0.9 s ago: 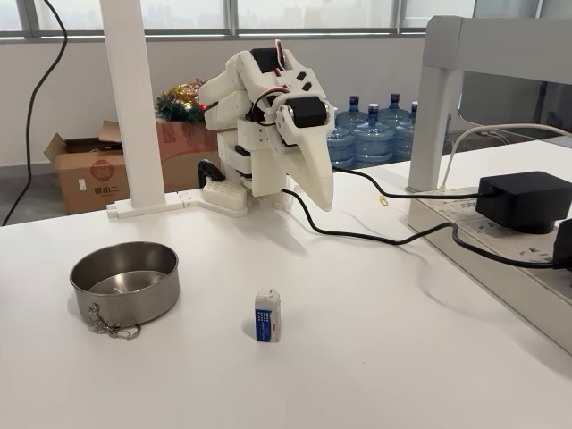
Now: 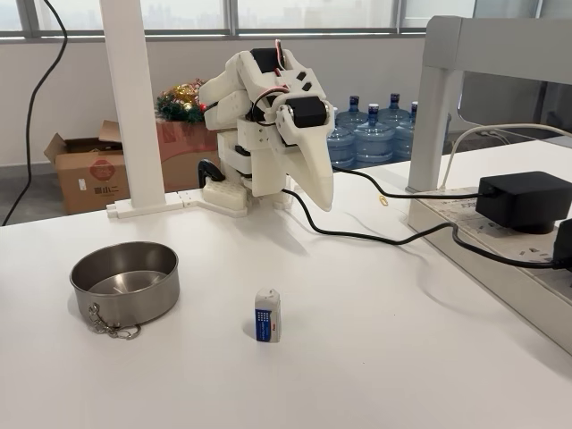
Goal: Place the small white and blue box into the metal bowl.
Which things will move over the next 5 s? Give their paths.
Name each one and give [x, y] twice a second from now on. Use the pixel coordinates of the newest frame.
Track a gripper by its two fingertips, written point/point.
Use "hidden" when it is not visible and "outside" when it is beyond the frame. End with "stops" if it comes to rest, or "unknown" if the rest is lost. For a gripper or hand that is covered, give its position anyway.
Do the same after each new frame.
gripper: [325, 204]/[325, 204] [325, 204]/[325, 204] [325, 204]/[325, 204] [326, 202]/[326, 202] [318, 213]/[318, 213] [275, 248]/[275, 248] [269, 238]/[269, 238] [270, 255]/[228, 256] [289, 281]/[242, 285] [292, 298]/[243, 302] [289, 308]/[240, 312]

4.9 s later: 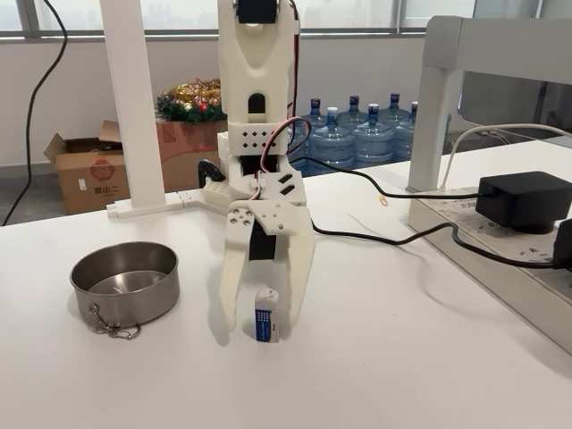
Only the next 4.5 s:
small white and blue box: [267, 315] [266, 301] [267, 301] [227, 264] [176, 232] [109, 231] [120, 260] [131, 289] [133, 295] [133, 295]
gripper: [290, 308]/[241, 312] [277, 307]/[268, 308] [277, 310]/[273, 310] [261, 280]/[257, 280] [165, 231]/[162, 231] [93, 224]/[82, 221] [168, 203]/[162, 201] [343, 141]/[343, 141] [363, 175]/[363, 175] [325, 202]/[325, 202]

